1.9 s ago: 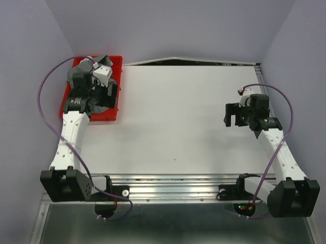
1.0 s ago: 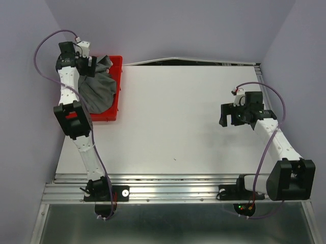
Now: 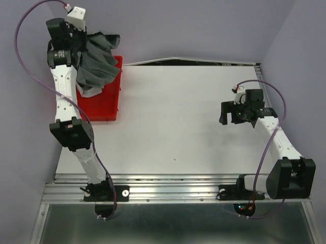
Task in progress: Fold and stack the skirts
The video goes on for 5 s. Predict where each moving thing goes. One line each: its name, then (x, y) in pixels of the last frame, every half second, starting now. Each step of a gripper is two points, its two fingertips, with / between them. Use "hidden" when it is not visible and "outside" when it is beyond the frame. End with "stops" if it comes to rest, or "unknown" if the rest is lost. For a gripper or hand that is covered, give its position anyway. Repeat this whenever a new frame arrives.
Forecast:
grey pleated skirt: (95, 62) (125, 87) (156, 124) (169, 137) (169, 134) (171, 119) (172, 144) (170, 145) (170, 146) (169, 144) (165, 132)
robot's left gripper: (87, 39)/(87, 39) (157, 80)/(157, 80) (168, 115)/(172, 127) (150, 101)/(159, 106) (158, 113)/(158, 113) (158, 94)/(158, 94) (160, 143)/(162, 152) (151, 101)/(158, 108) (156, 103)/(163, 109) (166, 113)/(166, 114) (160, 82)/(160, 82)
robot's right gripper: (220, 120)/(235, 118) (221, 112)/(238, 110) (219, 108)/(233, 107) (192, 105)/(203, 106) (179, 110)/(179, 110) (191, 92)/(191, 92) (209, 128)/(218, 121) (193, 121)/(202, 120) (186, 121)/(191, 122) (187, 118)/(187, 118) (195, 91)/(199, 91)

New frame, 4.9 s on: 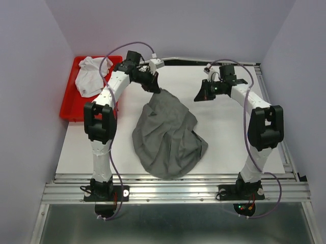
grey pleated skirt: (168, 136) (154, 117) (148, 140) (146, 140) (146, 142) (147, 143) (152, 141) (159, 119) (154, 127) (155, 125) (159, 119)
robot's left gripper: (161, 92)/(161, 92) (156, 110)/(156, 110) (147, 137)/(147, 151) (161, 116)/(159, 133) (172, 127)/(167, 138) (169, 143)/(163, 152) (173, 136)/(173, 136) (165, 92)/(165, 92) (154, 96)/(154, 96) (157, 92)/(157, 92) (159, 90)/(159, 90)
robot's right gripper: (194, 100)/(194, 100) (196, 97)/(205, 94) (191, 125)/(198, 122) (191, 132)/(197, 130) (192, 134)/(198, 132) (196, 135)/(203, 134) (197, 135)/(204, 133) (196, 132)/(203, 129) (200, 130)/(207, 119) (198, 151)/(201, 137) (186, 150)/(189, 138)

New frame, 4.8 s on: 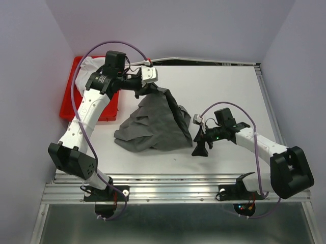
grey pleated skirt: (155, 123) (163, 114) (170, 106) (174, 91) (174, 89) (179, 93) (181, 106) (176, 130) (168, 126) (164, 120) (164, 127)
robot's left gripper: (159, 90)/(159, 90) (159, 88)/(159, 88) (146, 71)/(146, 71) (144, 59)/(144, 59) (166, 77)/(166, 77) (141, 54)/(141, 54) (138, 88)/(138, 88) (138, 111)/(138, 111) (125, 78)/(139, 82) (129, 90)/(143, 96) (134, 108)/(146, 112)
robot's right gripper: (191, 154)/(193, 141) (182, 147)/(184, 140) (208, 96)/(208, 96) (227, 58)/(227, 58) (203, 75)/(203, 75) (227, 49)/(227, 49) (228, 73)/(228, 73) (224, 107)/(224, 107) (208, 94)/(219, 85) (194, 100)/(200, 96) (195, 131)/(198, 128)

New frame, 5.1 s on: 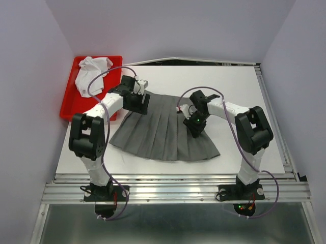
grey pleated skirt: (164, 129) (175, 136) (181, 140) (179, 141) (181, 145) (178, 141) (176, 143) (176, 144) (176, 144) (172, 148) (170, 149)
robot's left gripper: (136, 110)/(147, 114) (167, 103)/(175, 110) (173, 99)/(180, 110) (161, 120)/(168, 130) (165, 125)/(171, 133) (157, 112)/(163, 121) (155, 112)/(161, 121) (151, 132)/(155, 140) (150, 130)/(153, 142) (153, 75)/(159, 87) (155, 101)/(159, 111)
robot's right gripper: (193, 137)/(196, 134) (210, 107)/(215, 104) (208, 120)/(212, 118) (206, 147)/(209, 145) (197, 136)/(200, 134) (205, 133)/(208, 131) (206, 153)/(209, 151) (204, 113)/(210, 107) (205, 115)/(210, 111) (204, 121)/(206, 117) (199, 121)/(202, 113)

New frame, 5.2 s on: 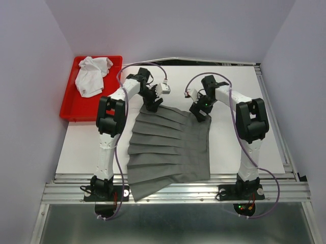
grey pleated skirt: (169, 149) (170, 149) (170, 149) (170, 147) (172, 140) (173, 122) (172, 130) (172, 129) (172, 128) (173, 134) (174, 132)
robot's left gripper: (154, 104)/(156, 112) (154, 104)/(156, 113) (154, 96)/(157, 107) (153, 103)/(155, 111) (152, 94)/(152, 94) (150, 83)/(150, 83) (147, 118)/(147, 118) (148, 107)/(148, 107) (144, 106)/(144, 106) (143, 138)/(148, 151) (150, 127)/(154, 136)
robot's right gripper: (199, 121)/(204, 111) (201, 118)/(203, 114) (203, 118)/(203, 117) (203, 116)/(203, 116) (204, 108)/(204, 108) (208, 88)/(208, 88) (206, 117)/(206, 117) (205, 110)/(205, 110) (207, 106)/(207, 106) (207, 139)/(211, 127) (199, 125)/(203, 117)

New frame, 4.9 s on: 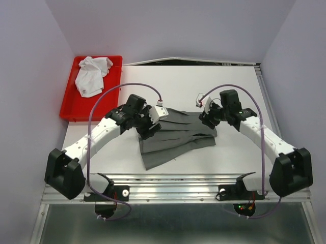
grey pleated skirt: (173, 134) (176, 126) (179, 118) stops
robot's left gripper: (148, 124)/(154, 136) (153, 135)/(155, 139) (164, 97)/(169, 103) (150, 90)/(153, 91) (165, 125)/(165, 125) (170, 131)/(170, 131) (172, 132)/(172, 132) (172, 132)/(172, 132) (171, 132)/(171, 132) (168, 132)/(172, 131) (149, 117)/(157, 115)
robot's right gripper: (202, 122)/(206, 113) (201, 129)/(203, 125) (197, 144)/(200, 139) (182, 122)/(190, 119) (173, 125)/(181, 121) (175, 129)/(183, 124) (177, 129)/(178, 128) (173, 126)/(173, 126) (169, 123)/(169, 123) (171, 132)/(171, 132) (171, 128)/(176, 126)

